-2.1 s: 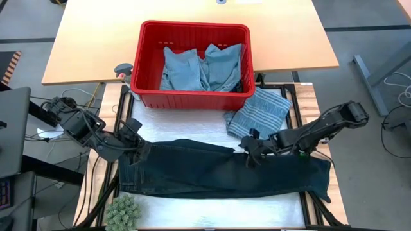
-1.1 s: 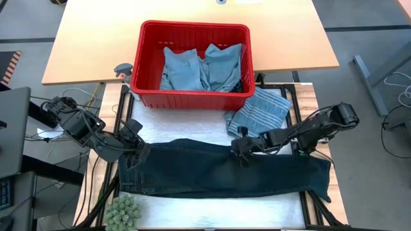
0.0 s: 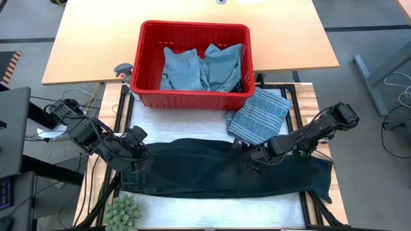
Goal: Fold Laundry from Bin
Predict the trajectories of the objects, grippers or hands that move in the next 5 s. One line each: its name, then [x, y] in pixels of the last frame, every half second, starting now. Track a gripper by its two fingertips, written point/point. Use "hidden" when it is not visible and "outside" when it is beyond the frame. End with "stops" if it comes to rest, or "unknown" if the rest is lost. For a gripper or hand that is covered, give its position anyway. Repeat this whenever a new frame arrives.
robot's left gripper: [155, 158]/[155, 158] [153, 156]/[153, 156] [160, 166]/[160, 166] [160, 169]/[161, 169] [160, 170]/[161, 170] [159, 172]/[160, 173] [159, 173]/[160, 173] [171, 173]/[171, 174] [177, 153]/[177, 153] [189, 146]/[189, 146] [192, 141]/[192, 141]
robot's right gripper: [239, 152]/[237, 151] [239, 157]/[239, 150] [234, 172]/[234, 168] [229, 188]/[228, 183] [225, 193]/[223, 181] [221, 193]/[222, 184] [224, 188]/[224, 188] [230, 187]/[230, 187] [238, 187]/[238, 187] [244, 183]/[244, 183] [246, 181]/[246, 181]

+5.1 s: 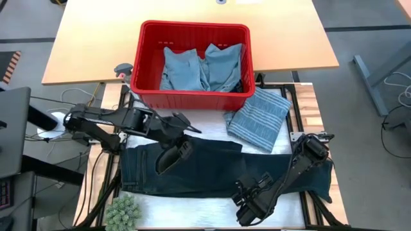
robot's left gripper: [193, 142]/[193, 142] [188, 146]/[188, 146] [179, 147]/[181, 151] [168, 142]/[173, 155] [166, 137]/[171, 150] [164, 139]/[168, 153] [164, 138]/[170, 151] [165, 135]/[171, 147] [163, 139]/[170, 150] [170, 143]/[176, 155] [172, 144]/[178, 156]
robot's right gripper: [247, 181]/[247, 181] [251, 184]/[251, 184] [249, 184]/[251, 183] [242, 187]/[245, 185] [247, 174]/[249, 168] [250, 155]/[254, 151] [238, 151]/[243, 148] [239, 159]/[239, 159] [247, 174]/[250, 172] [247, 192]/[250, 190] [244, 190]/[247, 189]

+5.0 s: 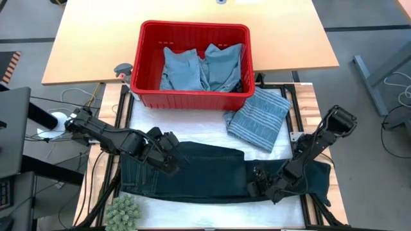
robot's left gripper: [172, 144]/[178, 156] [175, 143]/[181, 155] [175, 143]/[181, 155] [175, 143]/[181, 155] [179, 158]/[183, 169] [166, 151]/[170, 161] [160, 151]/[166, 160] [159, 151]/[164, 160] [155, 148]/[161, 156] [149, 140]/[156, 149] [148, 139]/[154, 147]
robot's right gripper: [244, 190]/[247, 189] [239, 194]/[239, 194] [243, 199]/[243, 198] [242, 212]/[244, 210] [260, 202]/[262, 200] [264, 185]/[265, 185] [269, 181]/[269, 181] [271, 170]/[272, 170] [277, 182]/[278, 182] [255, 181]/[256, 181] [243, 179]/[247, 178]

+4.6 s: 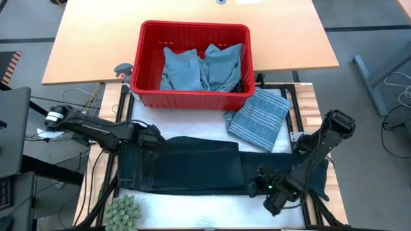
robot's left gripper: [148, 139]/[155, 148] [148, 139]/[154, 147] [143, 152]/[148, 161] [136, 157]/[140, 167] stops
robot's right gripper: [249, 180]/[251, 179] [243, 182]/[249, 179] [240, 177]/[248, 174] [239, 176]/[246, 173] [236, 181]/[239, 180] [230, 175]/[230, 175] [244, 188]/[244, 188] [235, 208]/[238, 206] [249, 193]/[254, 190] [245, 173]/[251, 171] [240, 164]/[250, 162]

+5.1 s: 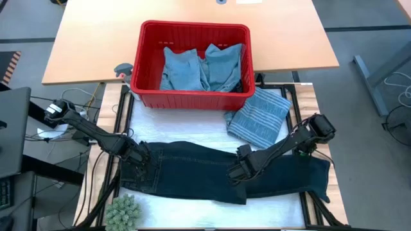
robot's left gripper: [136, 156]/[141, 166] [137, 155]/[141, 165] [137, 154]/[142, 164] [141, 153]/[145, 163] [167, 156]/[170, 166] [165, 162]/[169, 173] [162, 164]/[164, 174] [155, 162]/[157, 173] stops
robot's right gripper: [240, 164]/[249, 162] [240, 165]/[243, 165] [244, 157]/[245, 157] [244, 155]/[247, 155] [239, 158]/[243, 157] [240, 170]/[241, 169] [245, 173]/[247, 172] [285, 187]/[286, 179] [296, 196]/[295, 184] [296, 189]/[295, 178] [296, 183]/[296, 182]

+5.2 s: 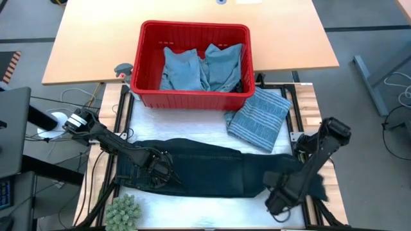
dark blue jeans: [212, 169] [199, 168] [192, 167] stops
robot's left gripper: [155, 162]/[158, 173] [156, 162]/[159, 173] [158, 163]/[160, 174] [158, 163]/[161, 174] [160, 163]/[162, 174] [160, 163]/[163, 174] stops
robot's right gripper: [283, 177]/[283, 177] [247, 162]/[247, 162] [230, 168]/[230, 167] [230, 185]/[230, 183] [223, 178]/[223, 176] [234, 182]/[234, 177] [256, 189]/[266, 183] [263, 180]/[272, 179] [257, 178]/[266, 178] [255, 177]/[263, 178] [253, 180]/[255, 180]

